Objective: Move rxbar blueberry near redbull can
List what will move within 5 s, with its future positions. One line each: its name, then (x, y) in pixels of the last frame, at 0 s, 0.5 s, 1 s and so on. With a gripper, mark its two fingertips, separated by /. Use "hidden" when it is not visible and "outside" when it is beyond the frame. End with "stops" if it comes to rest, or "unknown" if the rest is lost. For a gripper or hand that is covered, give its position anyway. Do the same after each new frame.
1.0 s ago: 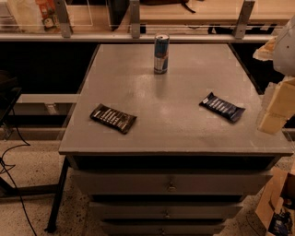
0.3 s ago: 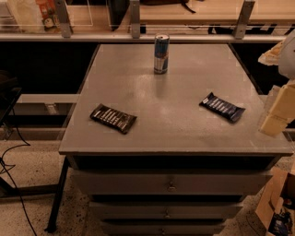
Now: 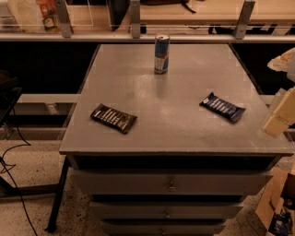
dark blue blueberry rxbar: (222, 107) (222, 107) (222, 107) (222, 107) (222, 107) (222, 107) (221, 108) (219, 109) (218, 111) (216, 94) (209, 78)
robot gripper: (262, 136)/(268, 65) (252, 133)/(264, 72) (239, 128)/(255, 76) (230, 128)/(243, 84) (224, 131)/(232, 91) (221, 126)/(226, 96) (220, 123)/(224, 99) (220, 120)/(223, 102) (219, 118)/(223, 104) (217, 101)/(220, 88) (212, 86)/(214, 72)

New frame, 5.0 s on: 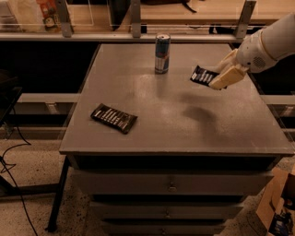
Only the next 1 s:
dark blue blueberry rxbar: (209, 78) (197, 70) (189, 63)
robot gripper: (212, 86)/(214, 72) (200, 77)/(202, 63) (191, 70)/(194, 57)

